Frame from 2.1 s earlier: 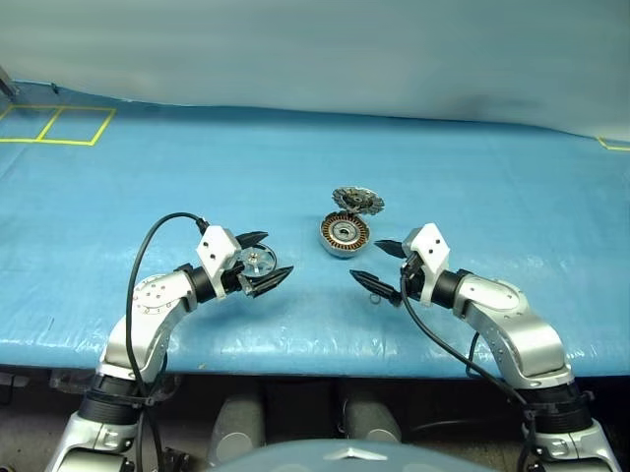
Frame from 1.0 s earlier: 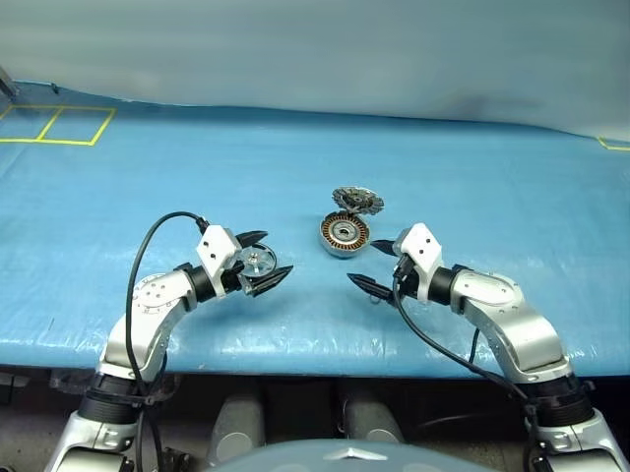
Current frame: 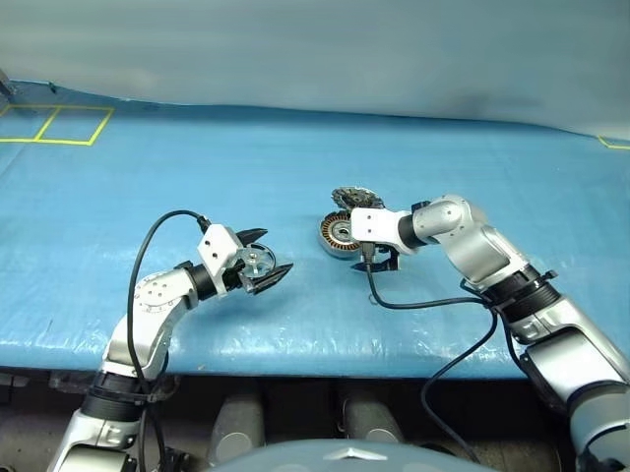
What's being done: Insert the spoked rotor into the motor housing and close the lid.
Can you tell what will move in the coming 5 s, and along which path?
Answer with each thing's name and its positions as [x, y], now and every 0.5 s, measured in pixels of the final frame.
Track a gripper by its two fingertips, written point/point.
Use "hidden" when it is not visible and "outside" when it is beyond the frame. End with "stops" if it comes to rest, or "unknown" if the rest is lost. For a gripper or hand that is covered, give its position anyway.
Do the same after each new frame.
motor housing with copper coils: [345, 235] [345, 235] [341, 240] [325, 254] [310, 265] stops
round metal motor lid: [357, 201] [357, 201] [354, 206] [340, 219] [325, 231] [320, 232] [310, 231] stops
left gripper: [268, 230]/[293, 264] [265, 232]/[291, 265] [258, 233]/[285, 265] [247, 231]/[274, 263] [242, 230]/[270, 262] [243, 231]/[270, 263] [247, 233]/[274, 265] [258, 239]/[282, 273] [268, 246]/[290, 282] [278, 252]/[297, 290] [285, 254]/[302, 294]
right gripper: [358, 232]/[350, 266] [351, 232]/[345, 268] [345, 242]/[343, 264] [330, 256]/[329, 278] [316, 268]/[315, 291] [317, 263]/[312, 296] [328, 253]/[316, 299] [351, 254]/[334, 295] [367, 262]/[346, 297] [384, 270]/[357, 298] [388, 271]/[360, 298]

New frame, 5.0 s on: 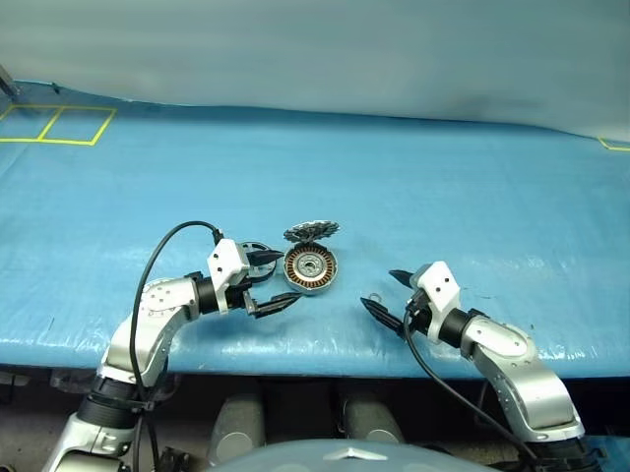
small metal ring washer: [374, 298] [374, 298] [377, 296] [379, 294] [360, 282] [323, 259] [311, 264] stops
left gripper: [285, 254]/[302, 294] [286, 252]/[304, 292] [285, 253]/[302, 292] [282, 253]/[300, 293] [277, 256]/[296, 294] [271, 254]/[291, 290] [268, 254]/[289, 290] [267, 252]/[288, 288] stops
right gripper: [388, 271]/[360, 298] [387, 279]/[359, 304] [385, 287]/[371, 300] [382, 290]/[373, 298] [363, 277]/[355, 286] [324, 253]/[319, 265] [314, 258]/[308, 269] [311, 257]/[303, 269] [310, 251]/[300, 270] [309, 246]/[297, 272] [307, 246]/[297, 267]

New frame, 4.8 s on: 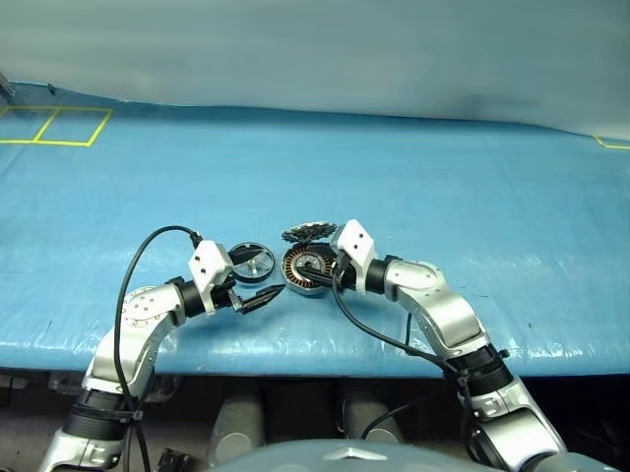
left gripper: [264, 250]/[285, 285] [263, 250]/[285, 286] [263, 251]/[285, 286] [255, 238]/[277, 275] [248, 226]/[262, 266] [242, 231]/[232, 267] [243, 231]/[219, 263] [254, 231]/[230, 255] [253, 247]/[235, 266] [253, 256]/[238, 272] [255, 254]/[242, 271]
right gripper: [307, 244]/[295, 268] [307, 248]/[298, 264] [306, 253]/[302, 260] [311, 257]/[307, 262] [337, 277]/[335, 281] [353, 286]/[351, 290] [357, 288]/[356, 292] [359, 287]/[357, 290] [362, 285]/[360, 289] [363, 281]/[361, 285] [358, 276]/[356, 280]

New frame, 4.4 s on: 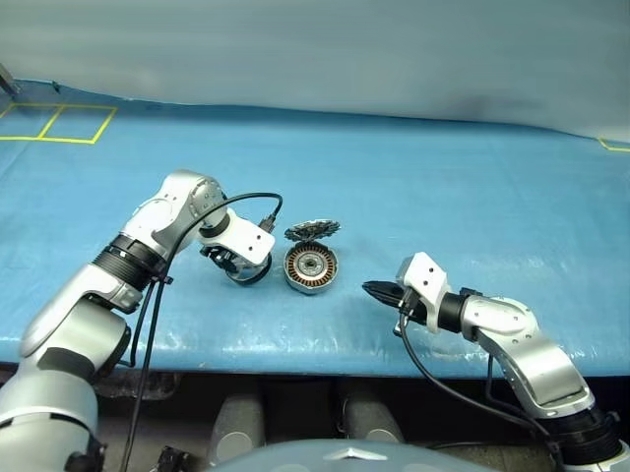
spoked rotor: [248, 264] [252, 262] [256, 261] [262, 261] [289, 261] [306, 259] stops
left gripper: [253, 257]/[237, 272] [254, 255]/[241, 271] [256, 252]/[246, 270] [259, 251]/[251, 268] [284, 250]/[276, 268] [301, 247]/[293, 266] [308, 241]/[296, 270] [311, 238]/[298, 273] [308, 236]/[298, 272] [290, 229]/[290, 261] [264, 219]/[279, 245]
right gripper: [364, 282]/[362, 286] [359, 277]/[357, 281] [354, 272]/[352, 276] [348, 272]/[345, 276] [344, 278]/[342, 282] [344, 283]/[342, 287] [346, 282]/[344, 286] [347, 281]/[345, 285] [351, 269]/[349, 273] [355, 257]/[353, 260] [358, 248]/[356, 252]

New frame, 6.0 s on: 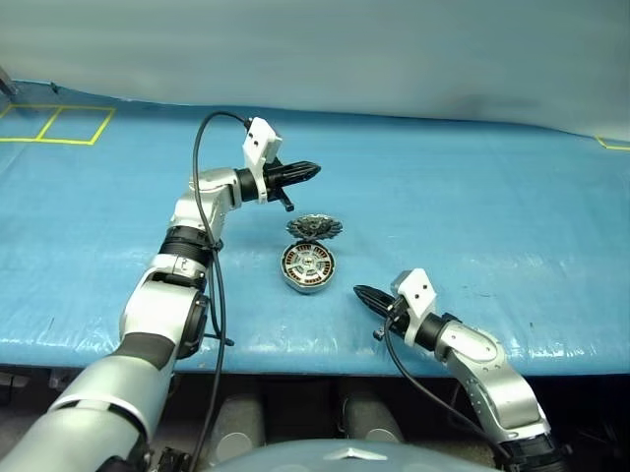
round metal motor lid: [314, 227] [314, 227] [314, 236] [313, 246] [312, 256] [310, 262] stops
left gripper: [319, 166]/[321, 169] [328, 191]/[331, 193] [327, 218]/[329, 222] [321, 238]/[323, 242] [315, 256]/[316, 260] [311, 271]/[311, 275] [297, 265]/[297, 269] [283, 267]/[283, 271] [278, 273]/[279, 277] [275, 273]/[276, 277] [272, 274]/[273, 277]
right gripper: [356, 285]/[353, 289] [357, 282]/[355, 285] [357, 279]/[354, 283] [358, 276]/[356, 280] [361, 273]/[359, 276] [364, 260]/[362, 264] [343, 244]/[340, 247] [329, 236]/[312, 255] [322, 238]/[297, 267] [315, 242]/[295, 268] [310, 243]/[292, 267]

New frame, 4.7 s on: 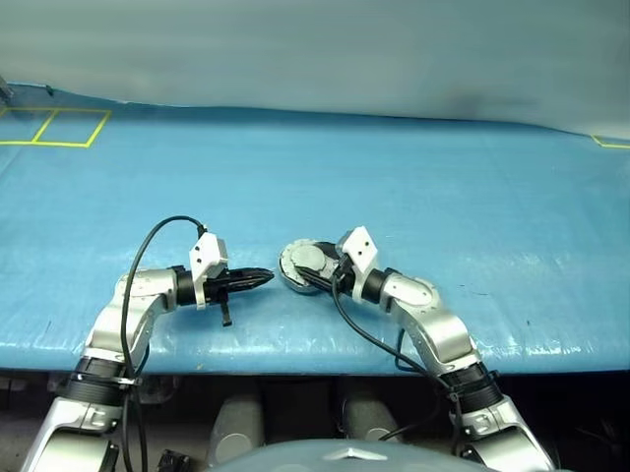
left gripper: [274, 272]/[274, 276] [271, 275]/[272, 278] [271, 274]/[272, 278] [273, 270]/[274, 274] [276, 265]/[278, 269] [282, 253]/[285, 257] [287, 256]/[289, 259] stops
right gripper: [313, 244]/[295, 267] [308, 243]/[289, 266] [306, 244]/[287, 268] [307, 243]/[290, 268] [307, 242]/[290, 268] [307, 242]/[290, 268] [310, 243]/[292, 268] [325, 243]/[309, 266] [351, 246]/[347, 252] [340, 262]/[338, 265] [314, 258]/[312, 261]

